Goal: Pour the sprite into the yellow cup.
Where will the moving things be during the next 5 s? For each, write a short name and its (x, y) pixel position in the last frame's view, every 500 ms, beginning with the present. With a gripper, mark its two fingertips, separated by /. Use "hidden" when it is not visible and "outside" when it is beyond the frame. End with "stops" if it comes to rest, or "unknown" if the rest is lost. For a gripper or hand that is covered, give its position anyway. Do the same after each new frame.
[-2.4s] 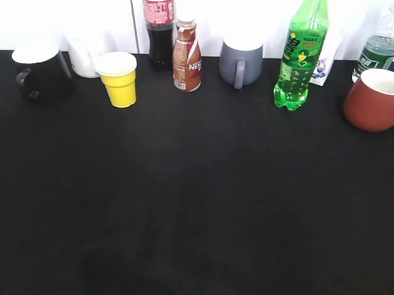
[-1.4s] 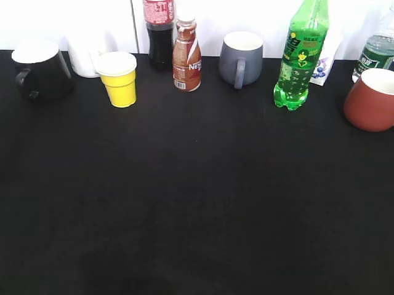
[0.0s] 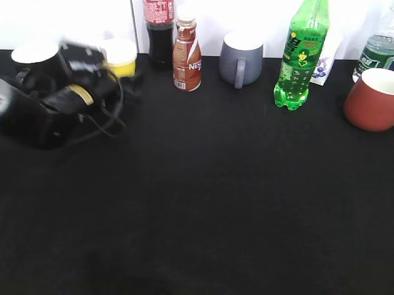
yellow paper cup: (121, 66) (115, 77) (110, 87) (106, 97) (110, 101) (114, 105) (124, 130) (129, 141) (129, 139) (129, 139) (122, 128)
green Sprite bottle: (302, 51) (302, 51) (303, 50) (297, 50) (267, 51) (236, 53) (220, 71) (218, 76) (219, 74) (222, 68) (230, 60)
robot's left gripper: (120, 73)/(140, 77) (114, 97)/(133, 109) (118, 97)/(137, 110) (118, 97)/(137, 110) (118, 97)/(137, 110) (126, 103)/(143, 118) (143, 136)/(156, 156) (143, 144)/(155, 165) (141, 141)/(154, 161) stops
robot's right gripper: outside outside (321, 77)/(362, 77) (291, 64)/(331, 66) (280, 63)/(310, 64) (241, 61)/(267, 48) (219, 99)/(230, 72) (229, 79)/(237, 51) (233, 70)/(238, 43) (237, 62)/(241, 35) (234, 67)/(248, 40)

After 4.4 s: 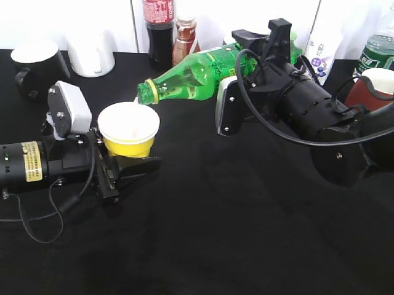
yellow paper cup: (129, 140) (128, 136) (101, 96) (114, 82) (122, 73) stops
green Sprite bottle: (222, 69) (223, 64) (256, 43) (255, 48) (273, 54) (299, 54) (292, 51) stops
robot's left gripper: (141, 142)/(154, 161) (142, 140)/(155, 159) (110, 100)/(130, 110) (125, 78)/(144, 83) (118, 85)/(142, 90) (75, 99)/(104, 106) (73, 95)/(102, 105) (34, 150)/(70, 157) outside stops
robot's right gripper: (237, 62)/(242, 35) (235, 63)/(245, 36) (230, 59)/(255, 53) (228, 69)/(252, 64) (232, 68)/(256, 64) (283, 70)/(307, 70) (269, 71)/(303, 69) (276, 125)/(311, 124) outside outside outside

